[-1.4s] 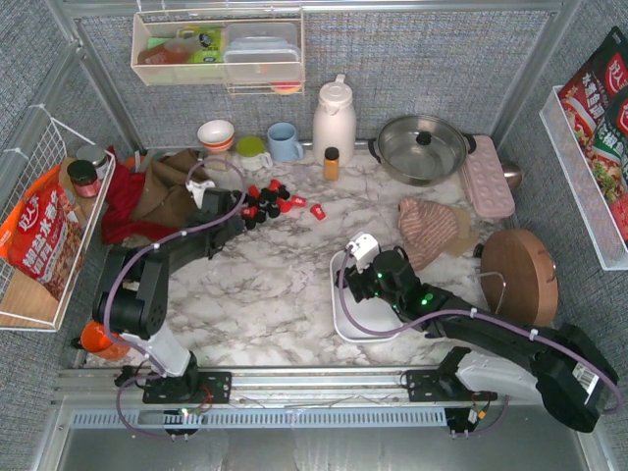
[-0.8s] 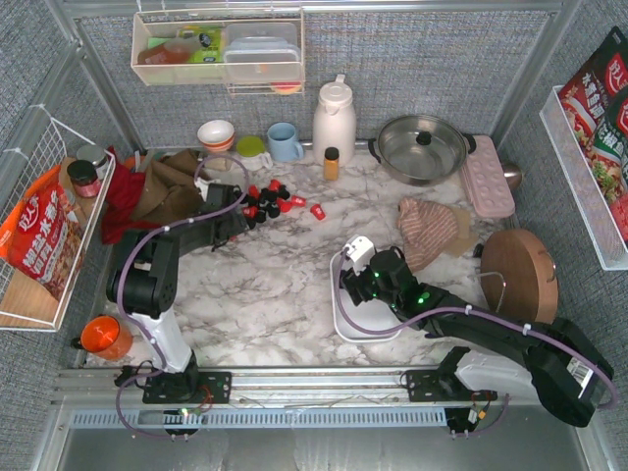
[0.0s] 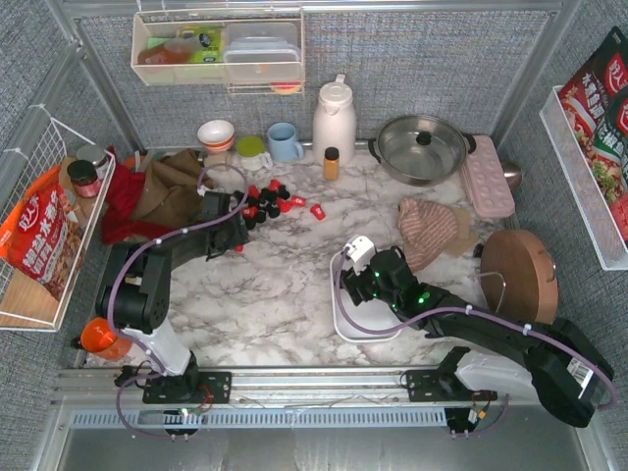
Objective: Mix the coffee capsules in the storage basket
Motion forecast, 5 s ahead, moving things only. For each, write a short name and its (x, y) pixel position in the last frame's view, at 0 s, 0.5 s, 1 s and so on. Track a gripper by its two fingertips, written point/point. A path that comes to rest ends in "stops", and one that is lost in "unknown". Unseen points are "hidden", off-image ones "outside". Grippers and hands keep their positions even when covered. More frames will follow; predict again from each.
red coffee capsule: (238, 246) (257, 248) (275, 249) (294, 252) (318, 263) (322, 266) (321, 267) hidden hidden hidden hidden
robot's left gripper: (231, 245)/(249, 238) (232, 246)/(246, 243) (243, 245)/(251, 243) (290, 253)/(296, 259) (319, 262)/(323, 272) (323, 266)/(326, 276) (322, 266)/(325, 276) (320, 266)/(324, 277) (297, 244)/(318, 273) (250, 213)/(280, 215) (232, 224)/(254, 216)
robot's right gripper: (343, 283)/(359, 268) (343, 284)/(359, 269) (341, 282)/(357, 267) (334, 267)/(353, 252) (318, 272)/(335, 261) (319, 275)/(334, 265) (319, 272)/(334, 264) (313, 272)/(321, 268) (336, 265)/(347, 261) (355, 274)/(374, 266) (352, 277)/(370, 267)

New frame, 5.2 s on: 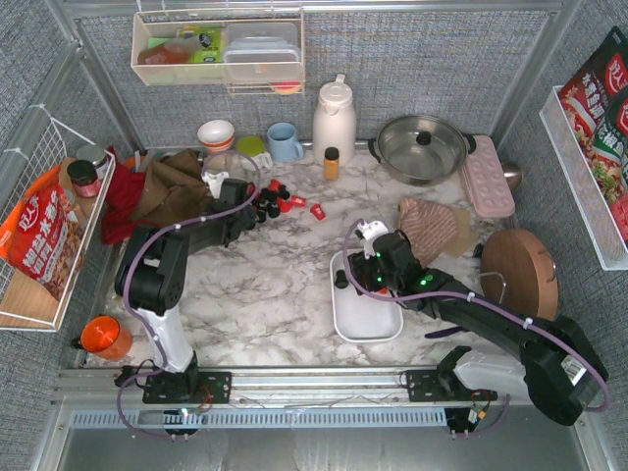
black coffee capsule: (249, 224) (262, 234) (275, 244) (288, 254) (297, 262) (304, 268) (306, 265) (346, 288) (381, 308) stops
robot's left gripper: (233, 223)/(250, 214) (240, 222)/(250, 215) (252, 227)/(260, 223) (288, 245)/(296, 252) (310, 264)/(313, 274) (315, 262)/(319, 273) (312, 251)/(322, 282) (292, 215)/(315, 243) (251, 201)/(277, 218) (211, 206)/(232, 214) (214, 223)/(230, 224)
robot's right gripper: (351, 278)/(369, 268) (350, 279)/(368, 269) (347, 278)/(364, 267) (341, 263)/(359, 254) (318, 266)/(333, 259) (308, 268)/(318, 263) (308, 264)/(313, 262) (352, 258)/(359, 255) (362, 282)/(378, 274) (358, 284)/(374, 275) (358, 285)/(373, 276)

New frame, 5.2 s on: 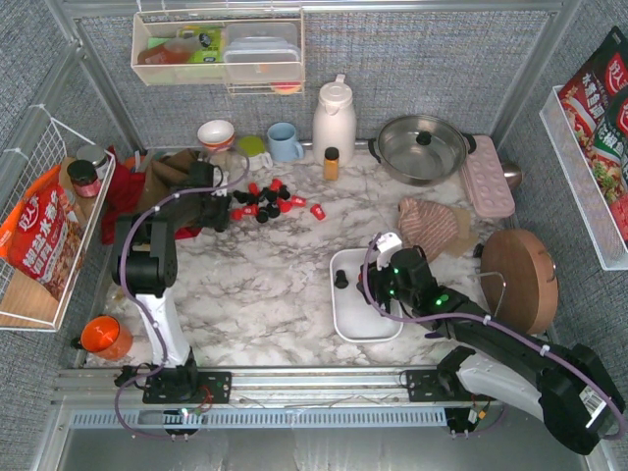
black coffee capsule: (222, 224) hidden (305, 254) (307, 256) (321, 255) hidden (363, 295) stops
red coffee capsule: (235, 214) hidden (234, 215) (234, 215) (234, 215) hidden hidden hidden hidden hidden (255, 209)
robot's left gripper: (213, 226)/(229, 228) (230, 222)/(243, 224) (290, 243)/(296, 258) (311, 251)/(314, 268) (309, 236)/(318, 268) (264, 194)/(291, 207) (217, 211)/(247, 211) (217, 221)/(242, 220) (221, 219)/(241, 218) (228, 219)/(241, 218) (234, 204)/(247, 204)
robot's right gripper: (357, 284)/(372, 276) (357, 280)/(373, 271) (331, 259)/(348, 252) (303, 259)/(316, 254) (314, 254)/(319, 251) (365, 269)/(372, 266) (362, 289)/(378, 282) (360, 291)/(375, 283) (358, 291)/(373, 283) (358, 290)/(373, 283) (356, 282)/(373, 272)

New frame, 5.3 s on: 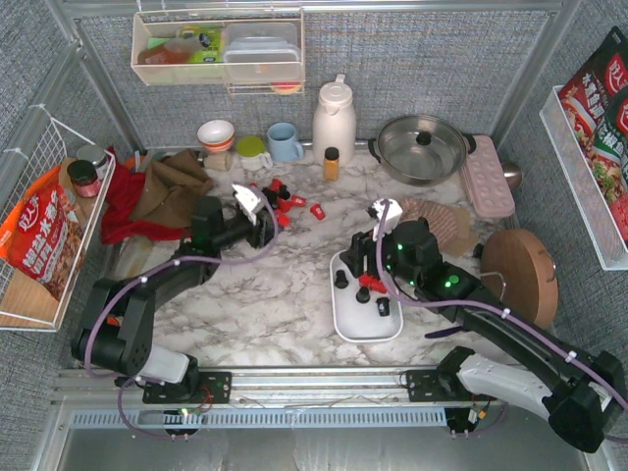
red coffee capsule: (282, 220) (313, 251) (320, 261) (319, 262) (296, 281) (286, 273) (286, 273) hidden hidden hidden (311, 256)
robot's left gripper: (274, 217)/(283, 228) (311, 245)/(314, 262) (317, 251)/(319, 268) (316, 252)/(318, 269) (315, 239)/(321, 275) (291, 212)/(314, 234) (278, 254)/(287, 280) (280, 256)/(286, 280) (286, 264)/(288, 279) (290, 256)/(292, 268) (311, 248)/(313, 262)
robot's right gripper: (341, 255)/(359, 245) (315, 252)/(331, 246) (315, 252)/(323, 250) (314, 253)/(321, 251) (328, 248)/(332, 247) (349, 253)/(361, 248) (353, 258)/(366, 253) (352, 260)/(364, 255) (352, 264)/(364, 258) (350, 263)/(364, 257) (319, 260)/(336, 253)

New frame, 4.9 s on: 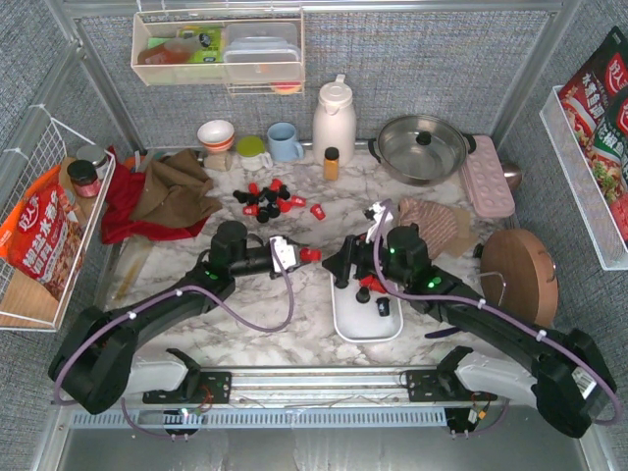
red coffee capsule: (310, 255) (314, 258) (316, 258) (329, 257) (364, 279) (381, 296) stops
red coffee capsule: (250, 210) (250, 210) (250, 210) (250, 210) hidden hidden (250, 210) (250, 211) hidden hidden (297, 235)
robot's left gripper: (308, 248)/(311, 262) (316, 251)/(318, 265) (316, 250)/(319, 264) (314, 241)/(320, 266) (295, 215)/(314, 247) (237, 192)/(269, 197) (224, 205)/(249, 205) (240, 200)/(261, 201) (243, 209)/(261, 209) (248, 203)/(262, 203) (283, 211)/(296, 220)
robot's right gripper: (323, 262)/(340, 254) (314, 255)/(326, 249) (316, 252)/(320, 251) (325, 252)/(331, 250) (361, 274)/(374, 269) (359, 257)/(391, 245) (367, 255)/(399, 248) (360, 256)/(391, 249) (358, 258)/(389, 251) (355, 257)/(385, 249) (352, 254)/(381, 246)

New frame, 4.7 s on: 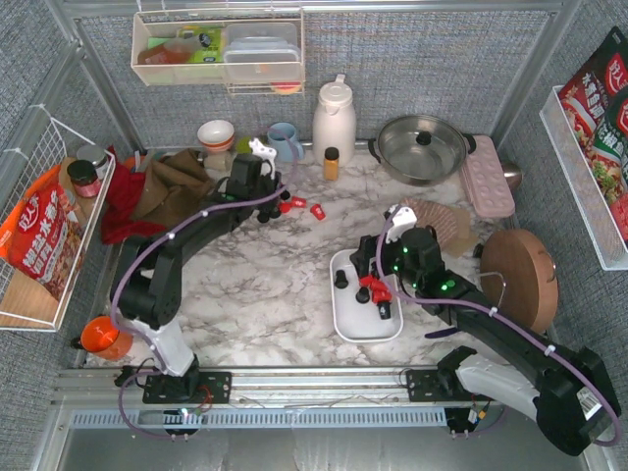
red coffee capsule: hidden (297, 235) (309, 248) (316, 254) (318, 255) hidden hidden hidden hidden (367, 274) hidden
robot's left gripper: (264, 195)/(278, 198) (295, 228)/(303, 244) (314, 237)/(318, 255) (319, 241)/(322, 260) (320, 233)/(325, 269) (292, 202)/(313, 231) (249, 191)/(271, 193) (252, 211)/(267, 210) (254, 214)/(265, 214) (260, 197)/(269, 198) (266, 194)/(276, 197)
robot's right gripper: (351, 255)/(381, 246) (345, 255)/(372, 246) (314, 247)/(335, 239) (308, 248)/(320, 244) (311, 247)/(317, 245) (348, 258)/(359, 255) (347, 273)/(371, 263) (347, 275)/(371, 264) (348, 273)/(371, 262) (348, 267)/(372, 257) (346, 266)/(371, 256)

